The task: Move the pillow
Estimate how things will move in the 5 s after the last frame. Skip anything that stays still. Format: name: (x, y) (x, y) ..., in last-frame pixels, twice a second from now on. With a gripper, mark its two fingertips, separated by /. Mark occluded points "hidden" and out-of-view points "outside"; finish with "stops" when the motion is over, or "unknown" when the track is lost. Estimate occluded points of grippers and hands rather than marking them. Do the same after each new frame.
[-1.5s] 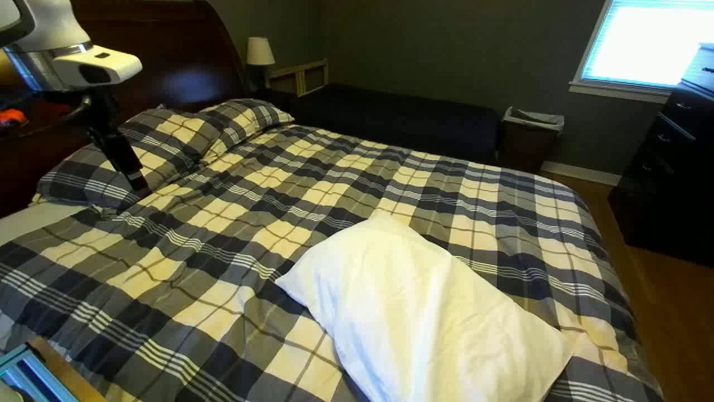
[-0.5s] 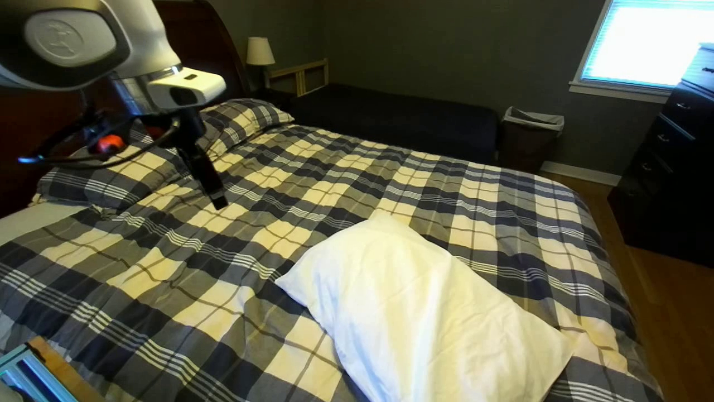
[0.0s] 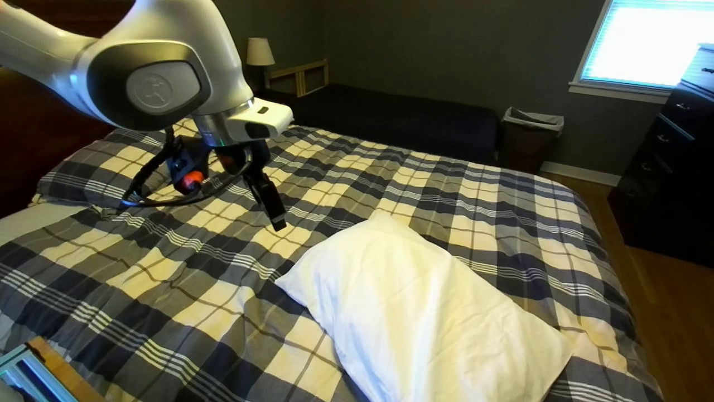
white pillow: (417, 317) (417, 317) (417, 317) (417, 317) (417, 317) (417, 317) (418, 317) (420, 319) (421, 316) (413, 304) (392, 281)
gripper: (282, 228)/(265, 206) (294, 228)/(275, 206) (342, 244)/(312, 228) (359, 256)/(329, 241) (372, 270)/(346, 254) (375, 275)/(351, 260) (373, 281)/(357, 270) (368, 278)/(364, 275) (369, 265)/(368, 264) (374, 226)/(372, 226) (361, 194)/(359, 195)

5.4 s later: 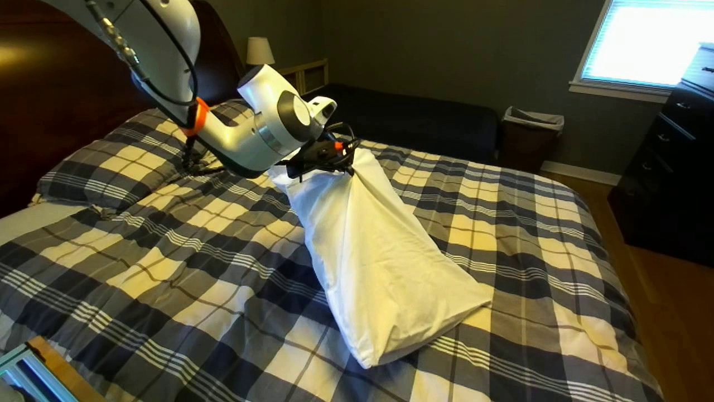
white pillow: (376, 260) (360, 247) (346, 239) (328, 240) (307, 253) (301, 257) stops
gripper: (352, 173)/(351, 174) (337, 167)/(336, 167) (315, 161)/(314, 162) (293, 164)/(291, 164) (290, 162)/(278, 165) (326, 190)/(298, 188) (346, 219)/(318, 211) (364, 228)/(339, 217) (388, 274)/(371, 254) (384, 307)/(378, 280) (388, 322)/(389, 294)

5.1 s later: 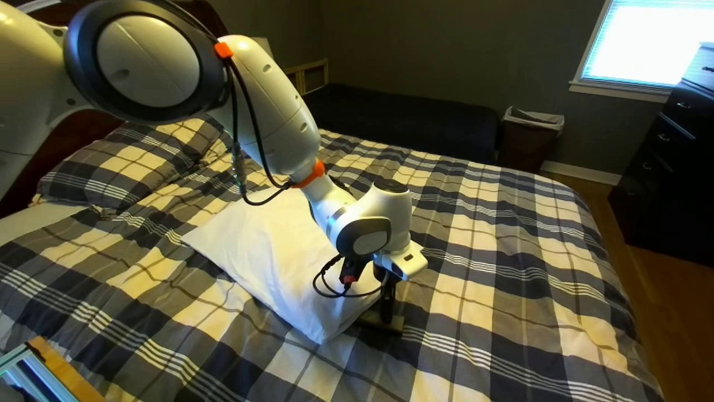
black remote control: (370, 319) (370, 319) (370, 319) (380, 322) (392, 315) (407, 295) (409, 267) (376, 238) (349, 239) (348, 252) (349, 259)
gripper: (387, 322)/(389, 295) (383, 330)/(388, 304) (380, 336)/(385, 312) (384, 334)/(388, 320) (411, 338)/(415, 322) (437, 325)/(439, 307) (431, 274)/(428, 258) (395, 235)/(387, 224) (367, 231)/(355, 224) (367, 239)/(349, 230) (378, 226)/(354, 215)

